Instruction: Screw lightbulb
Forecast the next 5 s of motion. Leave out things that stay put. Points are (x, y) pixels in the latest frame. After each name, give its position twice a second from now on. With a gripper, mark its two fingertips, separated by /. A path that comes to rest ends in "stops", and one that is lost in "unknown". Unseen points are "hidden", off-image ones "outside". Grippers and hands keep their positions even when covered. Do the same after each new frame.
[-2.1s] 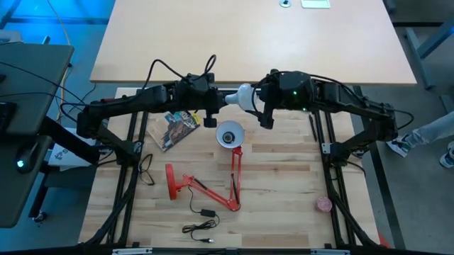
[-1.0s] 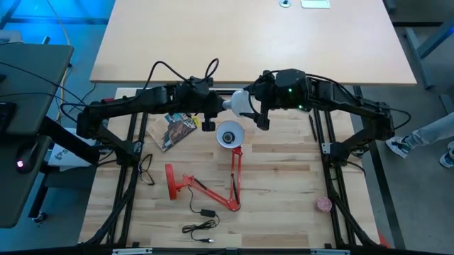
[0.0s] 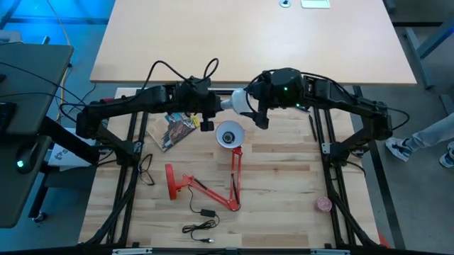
white light bulb: (238, 101) (238, 91) (238, 82) (239, 74) (239, 73) (236, 86) (239, 93) (240, 95) (241, 96) (243, 109) (242, 117)
robot's left gripper: (223, 103)/(224, 107) (223, 91)/(224, 96) (223, 91)/(224, 96) (226, 82)/(228, 87) (226, 83)/(228, 87) (219, 90)/(220, 95) (224, 90)/(224, 95) (224, 89)/(224, 95) (221, 98)/(221, 103) (235, 119)/(236, 124) (229, 133)/(230, 136)
robot's right gripper: (238, 117)/(241, 96) (247, 104)/(253, 83) (254, 100)/(262, 80) (258, 108)/(264, 88) (261, 111)/(266, 91) (255, 102)/(261, 82) (246, 106)/(250, 84) (247, 103)/(254, 82) (257, 105)/(264, 84) (265, 101)/(272, 81) (258, 102)/(265, 84)

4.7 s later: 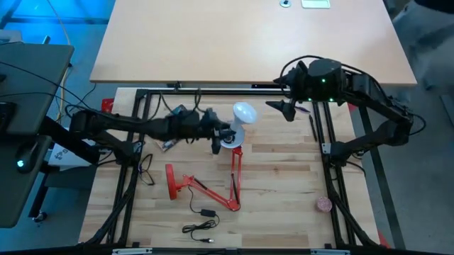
white light bulb: (243, 116) (241, 118) (240, 120) (238, 122) (238, 123) (240, 127) (245, 135) stops
robot's left gripper: (235, 127)/(236, 130) (227, 132)/(227, 136) (226, 131)/(227, 135) (233, 130)/(233, 133) (234, 130)/(235, 134) (234, 131)/(235, 136) (235, 130)/(235, 140) (231, 122)/(232, 132) (212, 119)/(214, 129) (211, 138)/(211, 138) (216, 128)/(216, 128)
robot's right gripper: (266, 102)/(273, 82) (252, 99)/(261, 83) (236, 117)/(245, 101) (239, 119)/(242, 114) (245, 121)/(245, 121) (239, 125)/(239, 125) (234, 131)/(234, 131) (238, 125)/(238, 125) (262, 136)/(262, 136) (262, 145)/(262, 145) (258, 141)/(258, 141)

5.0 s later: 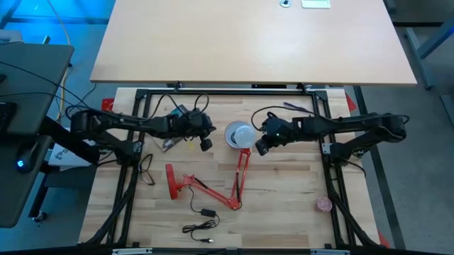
white light bulb: (244, 137) (240, 135) (238, 134) (238, 134) (237, 132) (233, 128) (229, 123) (227, 120) stops
red desk lamp: (211, 166) (211, 166) (211, 165) (211, 165) (210, 163) (208, 159) (206, 155) stops
robot's left gripper: (216, 128)/(216, 128) (220, 129)/(220, 129) (219, 129)/(219, 129) (208, 158)/(208, 158) (230, 183)/(230, 183) (235, 192)/(235, 192) (239, 162)/(239, 162) (233, 172)/(233, 172) (229, 168)/(229, 168) (228, 175)/(228, 175) (227, 181)/(227, 181)
robot's right gripper: (258, 141)/(258, 141) (251, 141)/(251, 141) (251, 139)/(251, 139) (247, 135)/(247, 135) (250, 125)/(250, 125) (252, 118)/(252, 118) (252, 118)/(252, 118) (252, 116)/(252, 116) stops

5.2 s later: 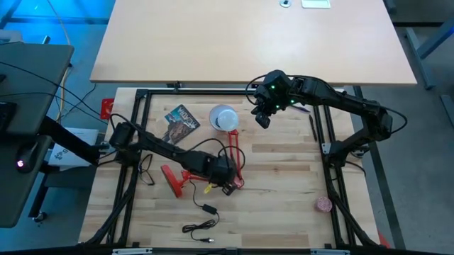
white light bulb: (227, 120) (227, 129) (223, 134) (223, 135) (224, 135) (225, 134) (226, 134) (227, 134) (227, 136) (226, 138) (223, 137)
red desk lamp: (205, 152) (199, 159) (195, 162) (194, 164) (194, 164) (195, 164) (195, 164) (195, 164) (195, 165) (193, 168) (191, 166)
robot's left gripper: (225, 179)/(225, 179) (211, 188)/(211, 188) (205, 194)/(205, 194) (214, 181)/(214, 181) (229, 169)/(229, 169) (224, 164)/(224, 164) (223, 164)/(223, 164) (223, 164)/(223, 164) (223, 172)/(223, 172) (224, 172)/(224, 172) (223, 161)/(223, 161)
robot's right gripper: (252, 113)/(252, 113) (252, 113)/(252, 113) (256, 118)/(256, 118) (256, 119)/(256, 119) (255, 117)/(255, 117) (255, 116)/(255, 116) (255, 116)/(255, 116) (255, 116)/(255, 116) (256, 118)/(256, 118) (249, 137)/(249, 137) (247, 132)/(247, 132)

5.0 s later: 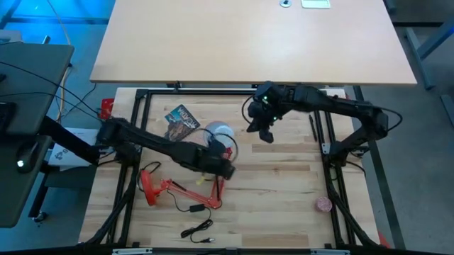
white light bulb: (223, 137) (222, 137) (223, 137) (227, 141) (236, 145) (236, 145) (244, 142) (251, 139) stops
red desk lamp: (191, 166) (191, 166) (191, 166) (193, 169) (199, 172) (199, 172) (206, 169) (214, 164) stops
robot's left gripper: (223, 161)/(223, 161) (191, 133)/(191, 133) (202, 132)/(202, 132) (208, 137)/(208, 137) (217, 140)/(217, 140) (219, 152)/(219, 152) (229, 146)/(229, 146) (233, 138)/(233, 138) (230, 153)/(230, 153) (241, 169)/(241, 169) (247, 165)/(247, 165)
robot's right gripper: (247, 132)/(247, 132) (234, 143)/(234, 143) (243, 140)/(243, 140) (256, 128)/(256, 128) (258, 128)/(258, 128) (259, 124)/(259, 124) (262, 124)/(262, 124) (271, 127)/(271, 127) (257, 147)/(257, 147) stops

